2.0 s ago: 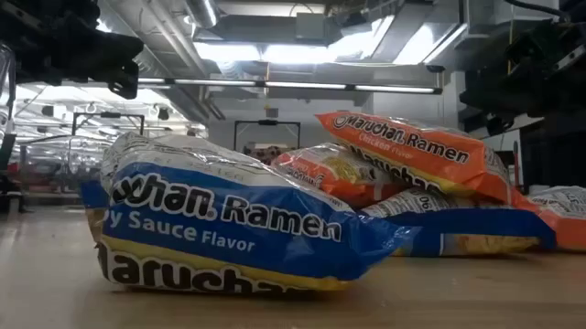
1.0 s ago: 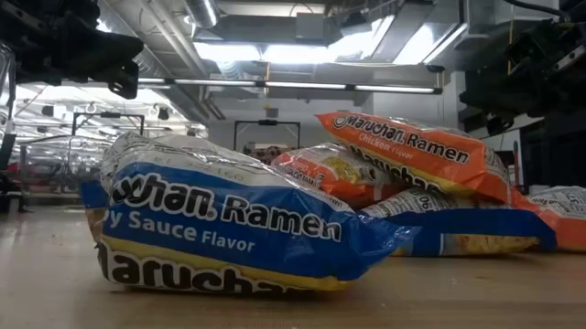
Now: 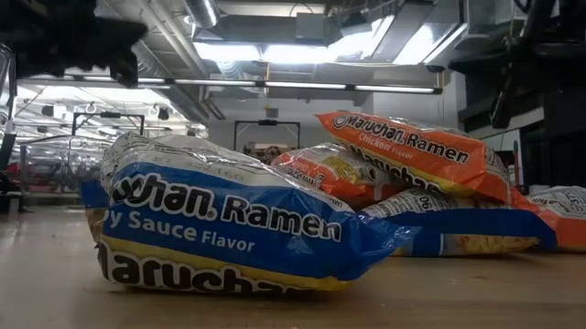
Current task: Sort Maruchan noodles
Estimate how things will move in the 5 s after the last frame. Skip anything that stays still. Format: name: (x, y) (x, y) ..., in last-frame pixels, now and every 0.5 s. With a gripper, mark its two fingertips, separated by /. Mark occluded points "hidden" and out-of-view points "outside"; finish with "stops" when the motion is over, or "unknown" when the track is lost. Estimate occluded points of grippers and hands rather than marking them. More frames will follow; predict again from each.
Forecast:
orange and white ramen packet: (570, 218) (570, 218) (570, 218) (570, 218) (570, 218) (569, 217) (567, 214) (561, 203) (488, 139) (398, 109) (339, 132)
robot's left gripper: (145, 31)/(145, 31) outside outside outside outside outside outside outside outside outside outside
robot's right gripper: (448, 65)/(448, 66) (457, 60)/(457, 60) (441, 6)/(442, 27) (451, 71)/(461, 104) (518, 169)/(549, 181) (522, 201)/(573, 221) (516, 217)/(560, 240) (532, 217)/(535, 219) (467, 96)/(467, 97) (373, 82)/(374, 82) (331, 113)/(331, 113)

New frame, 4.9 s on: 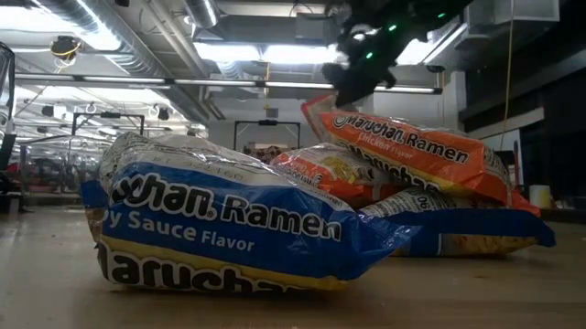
orange and white ramen packet: (344, 126) (321, 151) (317, 162) hidden hidden hidden hidden hidden hidden hidden hidden
robot's right gripper: (336, 107)/(336, 107) (321, 130)/(322, 130) (320, 140)/(321, 139) (305, 152)/(311, 144) (300, 163)/(305, 155) (307, 189)/(311, 179) (311, 186)/(312, 185) (300, 149)/(300, 149) (311, 165)/(311, 165) (313, 182)/(313, 182) (298, 164)/(298, 164)

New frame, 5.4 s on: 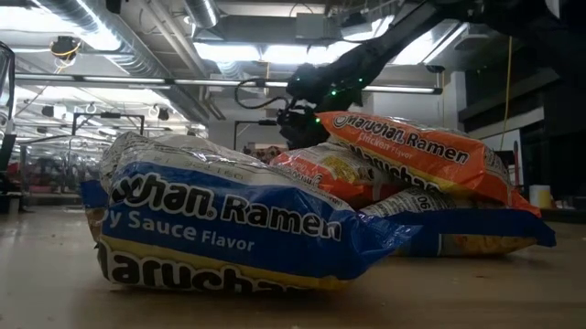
orange and white ramen packet: hidden hidden hidden hidden hidden hidden (244, 139) (276, 142) (320, 151) (328, 162) hidden
robot's right gripper: (283, 180)/(283, 180) (302, 182)/(302, 182) (333, 176)/(333, 176) (272, 147)/(274, 154) (238, 160)/(257, 170) (235, 182)/(247, 189) (232, 160)/(232, 160) (290, 96)/(290, 96) (306, 127)/(306, 127) (315, 145)/(315, 145) (331, 155)/(342, 158)

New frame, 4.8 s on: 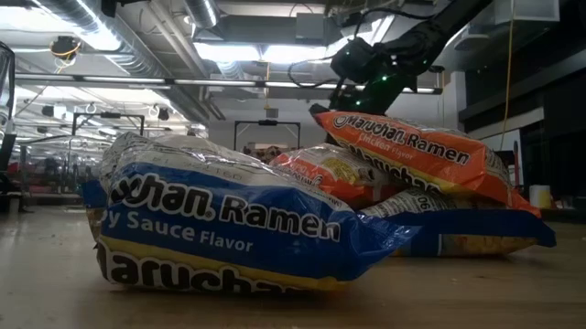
orange chicken ramen packet: (422, 160) (422, 160) (422, 160) (422, 160) (422, 160) (422, 163) (422, 171) (406, 131) (367, 101) (356, 109) (357, 120)
blue soy sauce ramen packet: (236, 221) (236, 221) (236, 221) (236, 221) (236, 221) (231, 221) (218, 221) (213, 223) stops
blue and white ramen packet: (449, 225) (449, 225) (449, 225) (449, 225) (449, 225) (440, 226) (418, 228) (402, 224) stops
orange ramen packet with noodle picture: (337, 177) (337, 177) (337, 177) (337, 177) (337, 177) (333, 177) (322, 175) stops
blue and white ramen packet: (156, 194) (156, 194) (156, 194) (156, 194) (156, 194) (149, 194) (134, 194) (110, 193) (105, 193) stops
robot's right gripper: (321, 162)/(330, 165) (315, 126)/(325, 130) (325, 170)/(334, 171) (316, 126)/(323, 132) (442, 119)/(443, 131) (438, 138)/(458, 172) (429, 174)/(442, 203) (425, 134)/(426, 136) (350, 86)/(350, 86) (365, 101)/(365, 101) (361, 118)/(361, 118)

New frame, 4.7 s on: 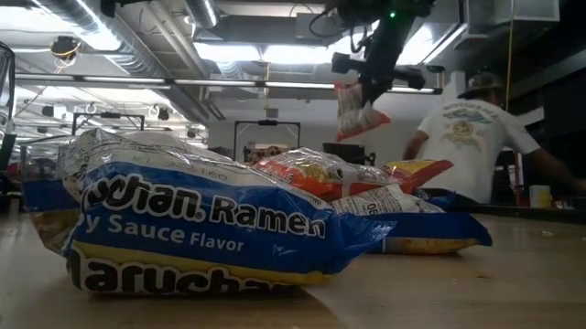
orange chicken ramen packet: (357, 112) (356, 125) (356, 144) (361, 160) (361, 163) stops
robot's right gripper: (363, 108)/(363, 108) (361, 122)/(361, 122) (359, 137)/(359, 137) (361, 150)/(361, 150) (352, 152)/(357, 155) (325, 143)/(340, 148) (355, 152)/(368, 151) (348, 157)/(362, 157) (346, 120)/(365, 124) (377, 102)/(391, 116) (380, 155)/(403, 178)

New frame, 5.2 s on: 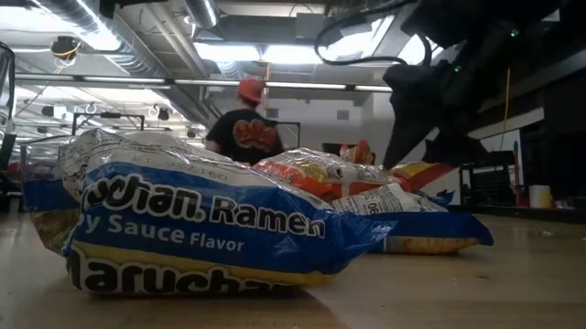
red and yellow ramen packet: (399, 181) (397, 179) (381, 168) (304, 107) (242, 92) (188, 109) (169, 120) hidden hidden hidden hidden
robot's left gripper: (170, 2)/outside (169, 6)/outside (168, 7)/outside (168, 6)/outside outside outside outside outside (158, 0)/outside stops
robot's right gripper: (383, 167)/(407, 187) (364, 177)/(387, 196) (363, 164)/(366, 166) (316, 76)/(316, 76) (229, 79)/(229, 79) (174, 98)/(175, 99) (176, 112)/(179, 114) (178, 113)/(190, 118) (229, 112)/(241, 118) (283, 163)/(281, 162) (356, 117)/(349, 120)

